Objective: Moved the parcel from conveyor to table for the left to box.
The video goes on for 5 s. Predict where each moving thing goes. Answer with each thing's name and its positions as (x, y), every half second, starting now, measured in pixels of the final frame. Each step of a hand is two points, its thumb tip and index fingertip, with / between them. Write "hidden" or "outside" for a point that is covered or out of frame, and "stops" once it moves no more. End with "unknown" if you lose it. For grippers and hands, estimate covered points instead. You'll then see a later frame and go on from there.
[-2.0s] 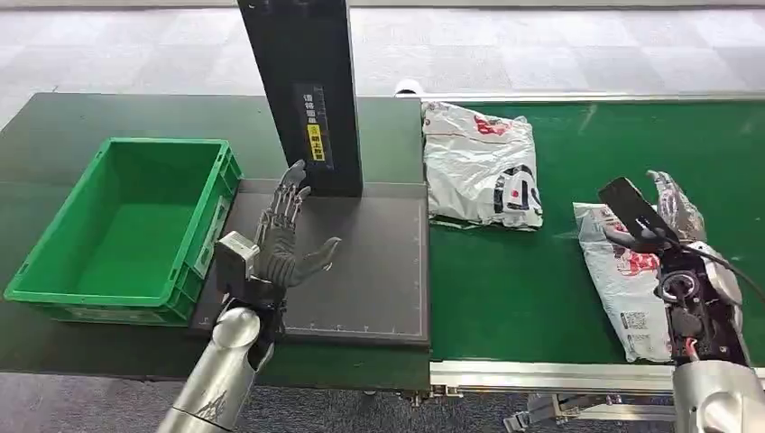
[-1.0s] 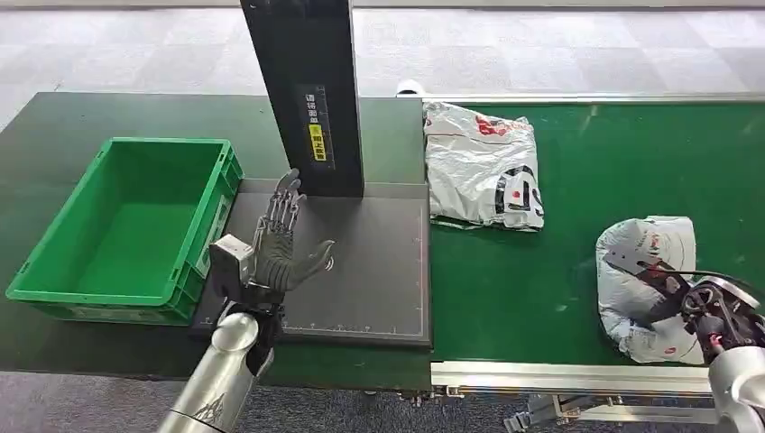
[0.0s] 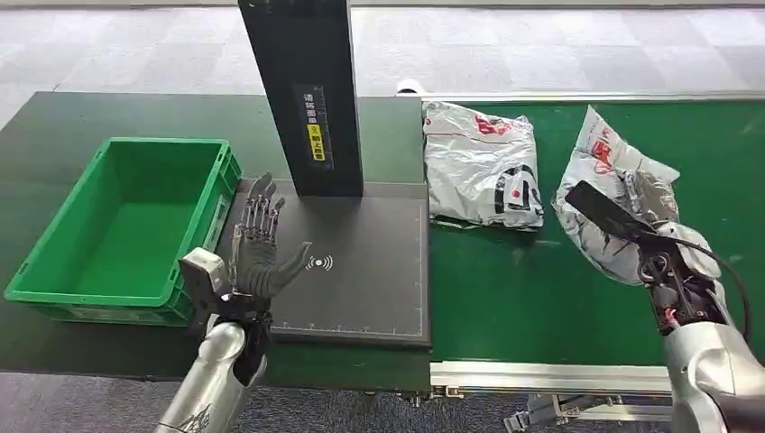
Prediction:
white parcel with red print: (617, 200) (594, 155) (430, 231) (394, 256) (377, 253) (360, 252) (347, 258) (356, 255) (361, 258) (360, 266) (360, 266)
left robot hand: (310, 244)/(269, 175) (312, 244)/(271, 175) (322, 240)/(282, 171) (331, 242)/(296, 171) (336, 238)/(301, 166) (341, 236)/(305, 163) (342, 236)/(305, 163) (343, 230)/(304, 157) (342, 225)/(303, 153) (342, 228)/(303, 157) (349, 237)/(308, 164)
right robot hand: (594, 208)/(620, 172) (574, 181)/(599, 150) (445, 256)/(432, 224) (404, 293)/(391, 261) (382, 291)/(368, 259) (360, 291)/(347, 258) (337, 297)/(331, 263) (353, 281)/(364, 221) (377, 262)/(397, 191) (413, 244)/(435, 182) (447, 236)/(480, 180)

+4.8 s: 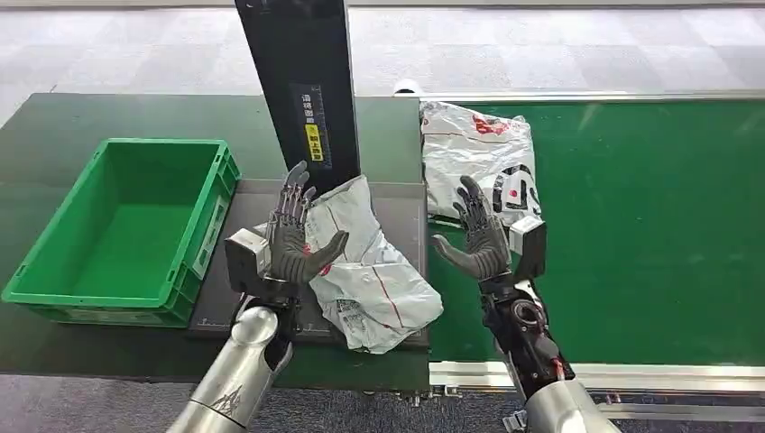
white parcel with red print: (360, 266) (360, 266) (362, 266) (364, 266) (362, 264) (357, 261) (336, 236) (287, 201) (222, 174) (174, 170) (126, 189)
white plastic mailer bag: hidden hidden hidden hidden hidden hidden hidden (762, 210) (760, 222) (758, 233) (757, 242)
left robot hand: (347, 233)/(305, 163) (353, 243)/(313, 167) (395, 294)/(384, 215) (406, 305)/(412, 250) (401, 299)/(405, 260) (393, 292)/(385, 259) (354, 236)/(332, 211) (293, 200)/(280, 167) (252, 177)/(240, 153) (211, 157)/(199, 134) (158, 158)/(143, 138)
right robot hand: (435, 238)/(464, 178) (466, 233)/(504, 182) (478, 237)/(518, 189) (477, 236)/(518, 188) (476, 235)/(516, 187) (476, 236)/(515, 188) (472, 228)/(512, 181) (472, 230)/(510, 184) (473, 240)/(510, 196) stops

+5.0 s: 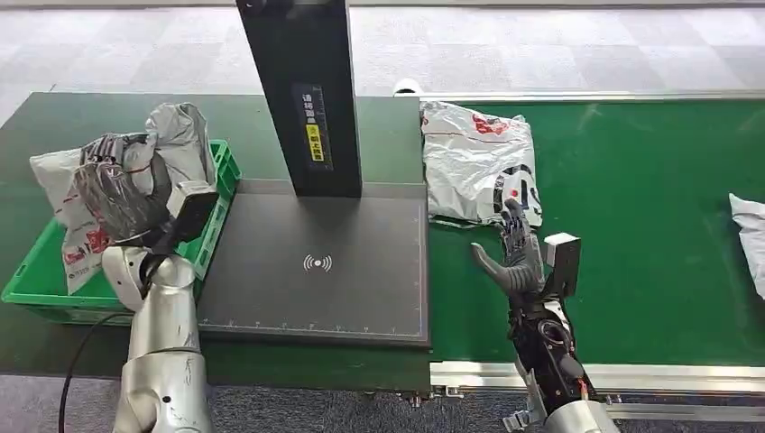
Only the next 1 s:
white parcel with red print: (126, 189) (127, 196) (134, 213)
white plastic mailer bag: (757, 242) (754, 252) (751, 261)
robot's left hand: (135, 161) (134, 167) (118, 153)

